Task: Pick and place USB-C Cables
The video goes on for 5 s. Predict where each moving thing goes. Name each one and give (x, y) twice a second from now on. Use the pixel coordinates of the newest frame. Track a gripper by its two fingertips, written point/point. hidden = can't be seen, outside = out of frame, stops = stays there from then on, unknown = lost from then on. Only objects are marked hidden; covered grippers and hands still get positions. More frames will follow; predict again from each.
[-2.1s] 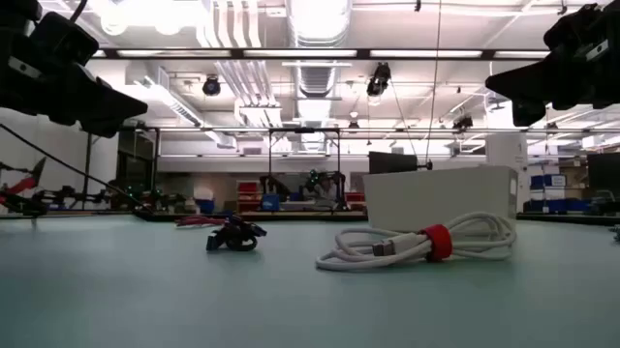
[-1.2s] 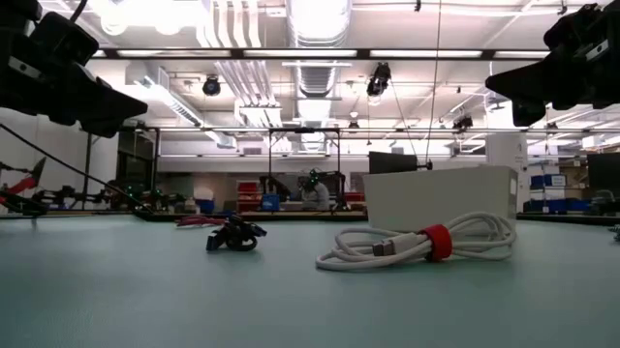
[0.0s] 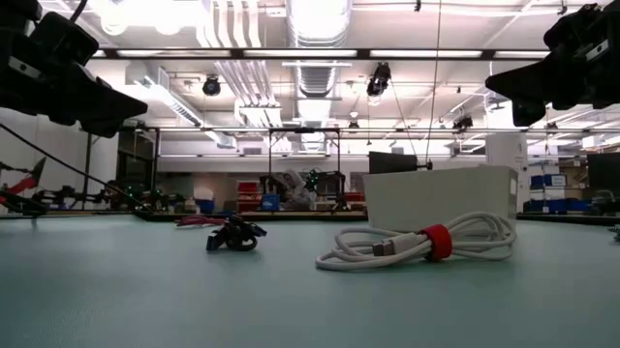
robot's left gripper: (141, 110)/(141, 110) (142, 108)/(142, 108) (145, 19)/(145, 19) (145, 10)/(145, 10) outside outside stops
robot's right gripper: (487, 102)/(487, 103) (487, 103)/(487, 103) (487, 101)/(487, 101) (482, 67)/(482, 68) (471, 59)/(471, 59) (464, 46)/(464, 46) (448, 29)/(448, 29) (408, 23)/(408, 23) (361, 24)/(361, 24) (352, 36)/(352, 37) (393, 85)/(393, 85)

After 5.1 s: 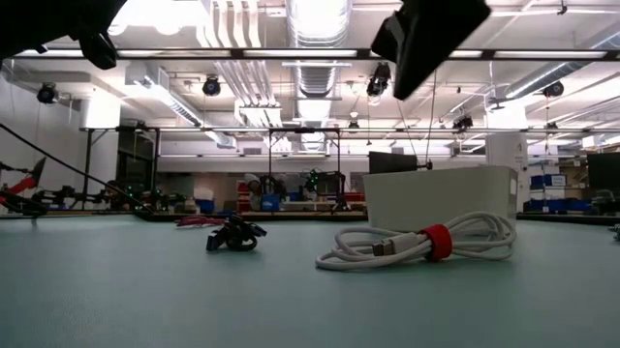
white coiled USB-C cable with red strap: (418, 242) (418, 242) (418, 242) (418, 242) (421, 242) (426, 242) (431, 242) (431, 240) (421, 207) (403, 163) (379, 112)
robot's right gripper: (406, 97)/(406, 97) (436, 126)/(436, 126) (420, 174)/(420, 174) (429, 215)/(410, 214) (438, 239)/(413, 234) (426, 256)/(407, 250) (429, 256)/(421, 254) (425, 254)/(420, 253) (412, 235)/(408, 234) (379, 163)/(379, 165) (371, 122)/(374, 125)

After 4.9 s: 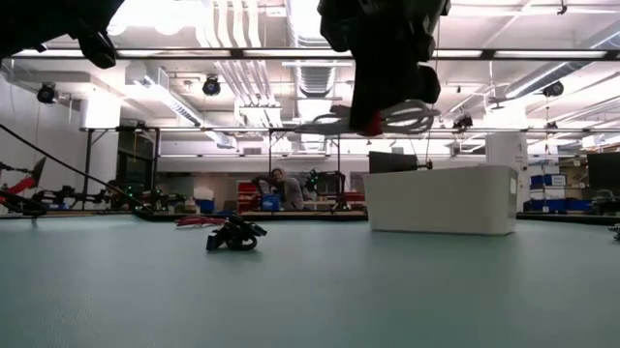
white coiled USB-C cable with red strap: (373, 119) (397, 94) (419, 96) (432, 115) (439, 141) (441, 159) hidden hidden hidden hidden hidden
robot's right gripper: (359, 128)/(362, 131) (391, 101)/(394, 104) (419, 103)/(422, 105) (424, 118)/(426, 119) (435, 153)/(436, 153) (432, 175)/(433, 175) (445, 186)/(446, 186) (439, 188)/(440, 188) (438, 194)/(439, 194) (429, 196)/(430, 195) (435, 206)/(436, 206)

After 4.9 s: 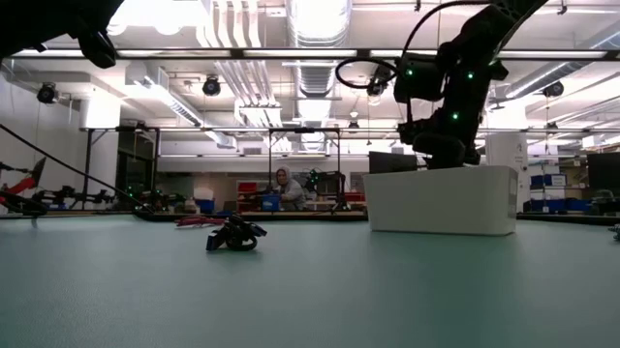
robot's left gripper: outside outside outside outside outside outside outside (165, 30)/(165, 30) (195, 22)/(195, 22) (243, 51)/(243, 51) (247, 147)/(247, 147)
robot's right gripper: (434, 205)/(435, 205) (428, 206)/(430, 206) (428, 207)/(429, 207) (431, 210)/(433, 210) (429, 210)/(432, 210) (426, 203)/(430, 203) (424, 146)/(426, 149) (416, 112)/(416, 116) (427, 87)/(426, 92) (431, 68)/(428, 74) (432, 71)/(429, 77)

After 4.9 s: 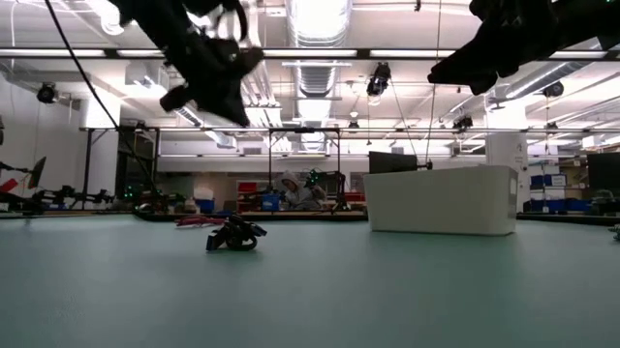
red bundled USB-C cable: (202, 221) (202, 221) (202, 221) (202, 221) (202, 221) (202, 221) (201, 220) (210, 211) (218, 203) (253, 129) (288, 54)
robot's left gripper: (248, 129)/(248, 129) (217, 192)/(217, 192) (204, 212)/(204, 212) (201, 211)/(209, 211) (200, 215)/(209, 216) (199, 219)/(208, 219) (197, 227)/(206, 228) (202, 227)/(203, 227) (224, 203)/(225, 203) (272, 115)/(272, 115) (301, 45)/(302, 44)

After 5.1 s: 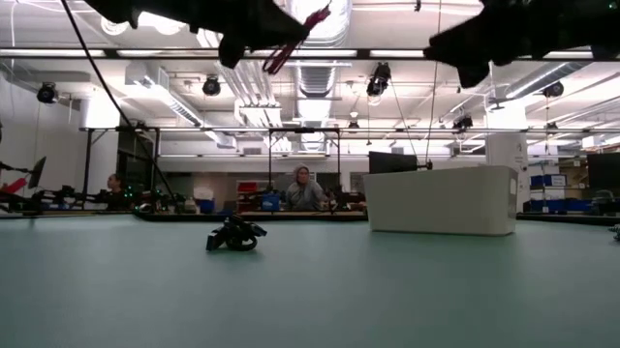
red bundled USB-C cable: (295, 40) (307, 30) (319, 20) (327, 14) (327, 15) (327, 16) (329, 20) (335, 29) (354, 47) (387, 72) (429, 126)
robot's left gripper: (304, 32)/(304, 31) outside outside outside outside outside (338, 4)/outside (328, 42)/(337, 19) (287, 53)/(292, 35) (268, 42)/(278, 29) (262, 46)/(274, 35)
robot's right gripper: (429, 43)/(424, 51) (416, 16)/(411, 25) outside outside outside outside outside outside (338, 31)/(338, 32) (368, 66)/(368, 66) (410, 132)/(410, 132)

